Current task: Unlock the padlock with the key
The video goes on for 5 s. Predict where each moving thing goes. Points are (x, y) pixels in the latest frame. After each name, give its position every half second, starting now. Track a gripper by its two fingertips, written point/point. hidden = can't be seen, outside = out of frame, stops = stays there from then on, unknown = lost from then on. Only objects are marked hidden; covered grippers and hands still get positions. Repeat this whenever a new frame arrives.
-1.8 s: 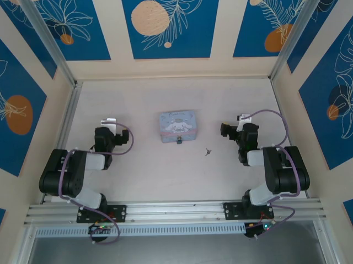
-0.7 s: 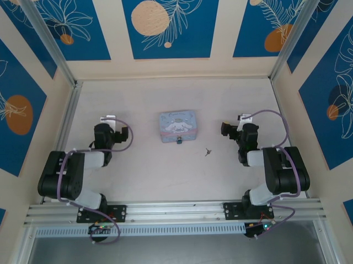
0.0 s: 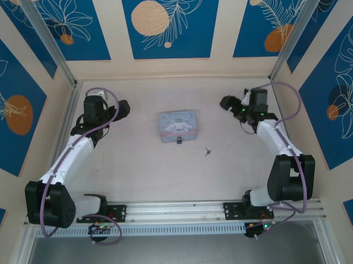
light blue cartoon tin box: (178, 127) (178, 127) (174, 125) (170, 123) stops
small teal padlock: (179, 140) (179, 140) (173, 139) (169, 137) stops
small metal keys on a ring: (208, 152) (208, 152) (208, 152) (208, 152) (208, 152) (208, 152) (208, 152) (207, 153) (204, 149) (200, 142) (196, 134)
robot's left gripper: (108, 112)/(126, 105) (135, 127)/(152, 122) (139, 130)/(156, 125) (146, 133)/(162, 127) (149, 132)/(165, 127) (150, 132)/(167, 127) (151, 132)/(167, 127) (152, 133)/(168, 128) (154, 134)/(170, 128) (160, 129)/(174, 121) (173, 125)/(185, 121)
robot's right gripper: (222, 102)/(234, 110) (190, 125)/(200, 134) (183, 123)/(193, 131) (205, 140)/(212, 143) (207, 150)/(214, 152) (206, 151)/(213, 153) (208, 152)/(211, 152) (209, 151)/(209, 151) (205, 146)/(206, 146) (203, 141)/(203, 141) (197, 131)/(198, 131)

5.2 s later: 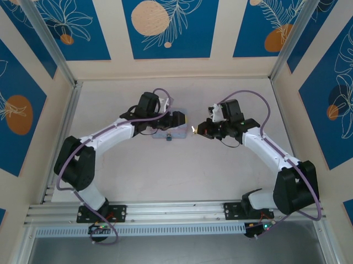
small metal keys on a ring: (194, 131) (192, 131) (191, 131) (191, 128) (190, 124) (190, 120) (190, 118) (190, 117) (190, 117) (188, 120) (186, 124)
robot's left gripper: (178, 125)/(187, 122) (186, 122)/(191, 120) (190, 127)/(193, 126) (192, 127)/(193, 126) (191, 125)/(191, 125) (190, 116)/(190, 116) (189, 110)/(189, 110) (189, 111)/(189, 111) (189, 111)/(189, 111) (182, 118)/(189, 111) (180, 123)/(185, 116)
robot's right gripper: (196, 131)/(197, 131) (194, 132)/(194, 132) (193, 131)/(194, 131) (193, 131)/(193, 131) (205, 124)/(212, 131) (199, 115)/(201, 119) (192, 113)/(194, 116) (191, 113)/(192, 115) (190, 114)/(190, 114) (190, 119)/(190, 119) (188, 122)/(188, 122)

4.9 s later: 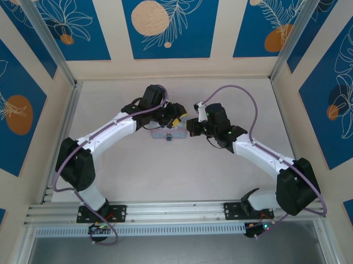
small metal keys on a ring: (186, 124) (184, 122) (182, 122) (182, 124) (181, 116) (182, 108) (181, 102) (181, 102) (180, 101) stops
robot's left gripper: (181, 121)/(186, 115) (179, 126)/(185, 119) (181, 125)/(184, 121) (184, 123)/(184, 123) (180, 116)/(180, 116) (179, 102)/(179, 102) (179, 96)/(179, 96) stops
robot's right gripper: (187, 123)/(188, 123) (187, 121)/(187, 121) (185, 123)/(186, 122) (184, 124)/(188, 122) (198, 109)/(204, 113) (191, 100)/(192, 106) (186, 99)/(186, 104) (183, 95)/(182, 99) (181, 97)/(181, 99) (180, 98)/(180, 101) (180, 99)/(180, 100)

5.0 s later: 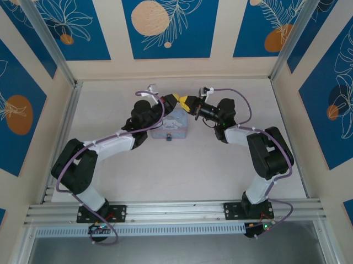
light blue cartoon tin box: (170, 123) (170, 123) (170, 123) (170, 123) (170, 123) (172, 121) (174, 119) (175, 118) stops
small metal keys on a ring: (179, 100) (179, 101) (187, 109) (181, 115) (177, 119) stops
robot's left gripper: (178, 96)/(178, 96) (173, 101)/(178, 97) (150, 117)/(167, 110) (154, 142)/(169, 142) (163, 141)/(173, 142) (165, 138)/(174, 140) (170, 135)/(178, 137) (175, 133)/(183, 134) (176, 132)/(182, 131) stops
robot's right gripper: (180, 99)/(180, 100) (180, 100)/(180, 100) (188, 108)/(188, 108) (182, 114)/(183, 114) (179, 119)/(179, 120) stops

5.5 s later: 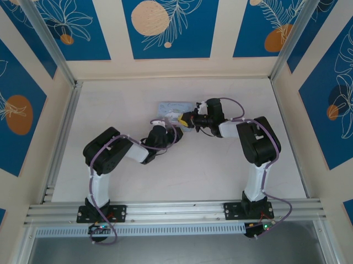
small metal keys on a ring: (178, 119) (178, 118) (178, 118) (178, 118) (178, 118) (178, 118) (178, 118) (179, 118) (182, 124) (186, 135) (190, 143)
robot's right gripper: (179, 119)/(179, 119) (179, 118)/(179, 119) (179, 118)/(179, 119) (180, 118)/(180, 118) (180, 118)/(180, 118) (180, 118)/(180, 118) (180, 118)/(180, 118) (180, 118)/(181, 118) (184, 115)/(184, 116) (192, 129)/(192, 129) (192, 142)/(192, 142)

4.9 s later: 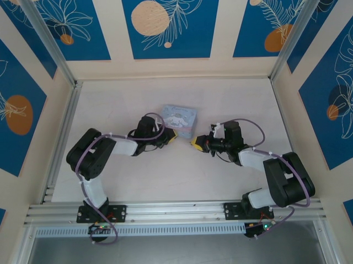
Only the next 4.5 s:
light blue cartoon tin box: (179, 121) (178, 121) (177, 121) (177, 120) (177, 120) (176, 119) (176, 118) (176, 118) (175, 117) (173, 116)
small teal padlock: (176, 135) (177, 132) (178, 130) (179, 128) (179, 128) (179, 127) (178, 127) stops
small metal keys on a ring: (190, 144) (188, 140) (187, 137) (185, 135) (185, 135) (184, 134) (183, 133) (182, 132) (180, 129) (179, 127)
robot's left gripper: (176, 136)/(176, 135) (176, 131)/(177, 130) (177, 131)/(178, 131) (179, 131)/(179, 130) (179, 129)/(179, 128) (179, 129)/(180, 128) (180, 129)/(180, 128) (179, 129)/(179, 128) (179, 129)/(179, 128) (178, 125)/(178, 125)
robot's right gripper: (192, 142)/(193, 142) (190, 141)/(191, 141) (188, 138)/(188, 138) (189, 136)/(189, 137) (188, 135)/(188, 136) (186, 133)/(186, 134) (184, 131)/(185, 132) (184, 131)/(184, 131) (183, 130)/(183, 130) (180, 126)/(180, 126)

